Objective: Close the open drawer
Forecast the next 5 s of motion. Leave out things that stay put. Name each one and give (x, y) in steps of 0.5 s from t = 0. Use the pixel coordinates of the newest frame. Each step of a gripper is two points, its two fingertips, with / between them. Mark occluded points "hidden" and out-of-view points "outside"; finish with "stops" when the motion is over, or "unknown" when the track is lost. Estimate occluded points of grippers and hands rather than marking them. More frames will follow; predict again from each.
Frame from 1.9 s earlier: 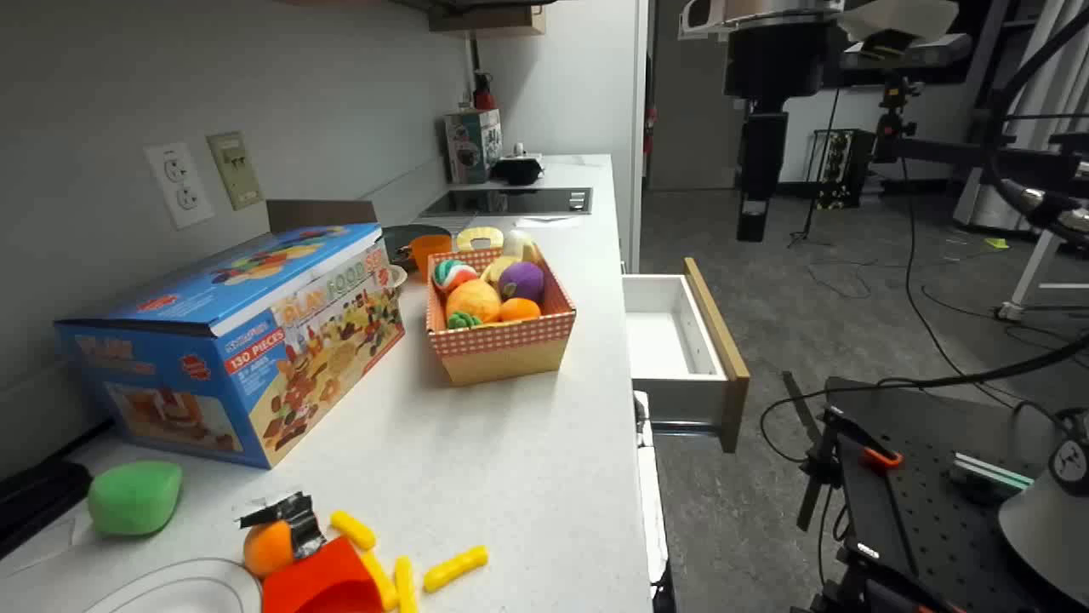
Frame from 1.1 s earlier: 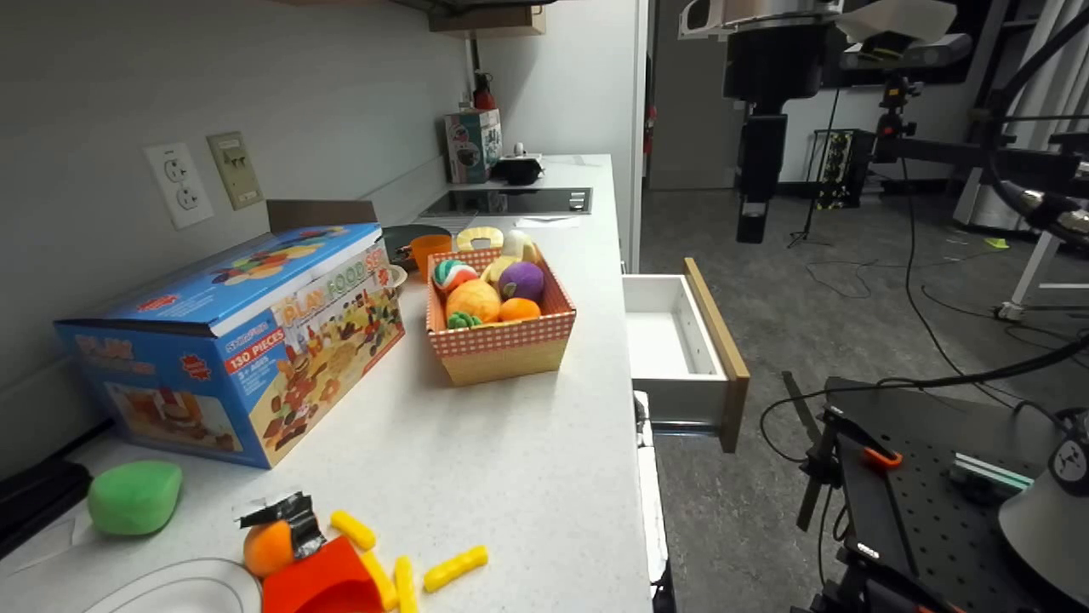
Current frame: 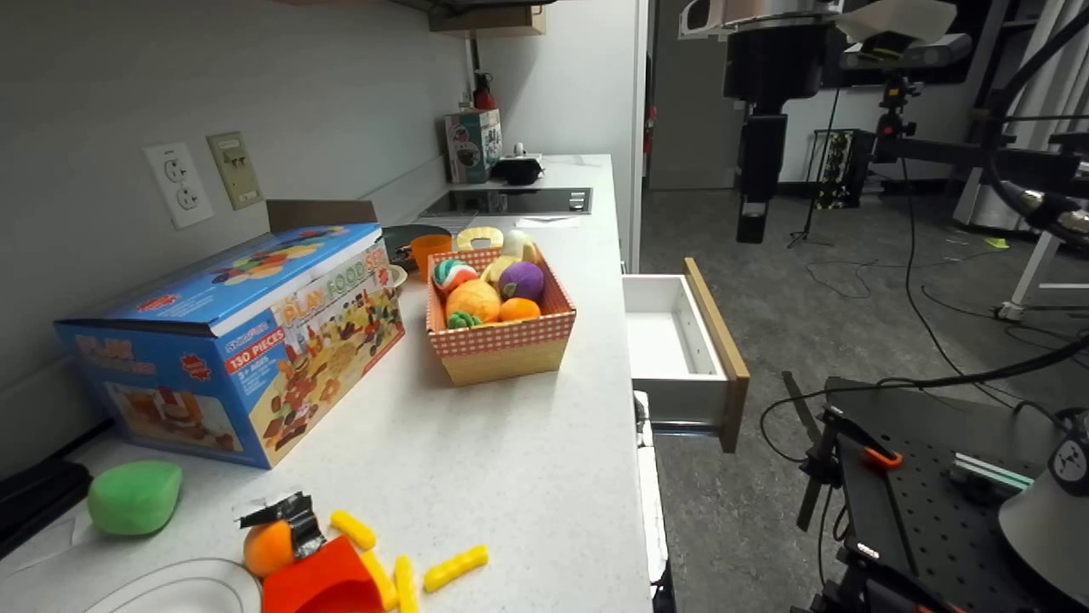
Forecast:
gripper: (749, 215)/(748, 240) (749, 215)/(748, 240) (749, 215)/(748, 240) (749, 215)/(748, 240) (749, 215)/(748, 240) (750, 215)/(748, 240) (767, 211)/(756, 225) (770, 242)/(758, 263) (766, 246)/(754, 268) (760, 271)/(753, 294) (746, 291)/(742, 316)

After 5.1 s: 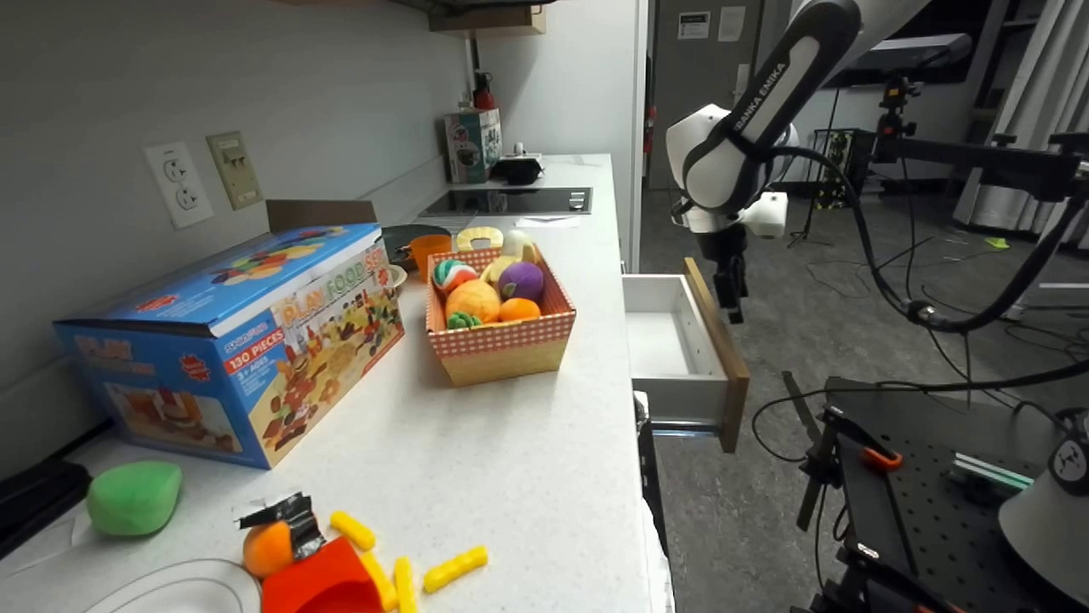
white drawer with wooden front: (676, 347) (675, 347) (662, 347) (633, 347) (604, 346) (587, 346) stops
gripper: (742, 295)/(738, 320) (737, 301)/(732, 326) (726, 302)/(725, 327) (695, 304)/(697, 327) (659, 306)/(658, 328) (640, 305)/(639, 326) (640, 291)/(638, 314) (657, 268)/(656, 295) (679, 255)/(679, 286) stops

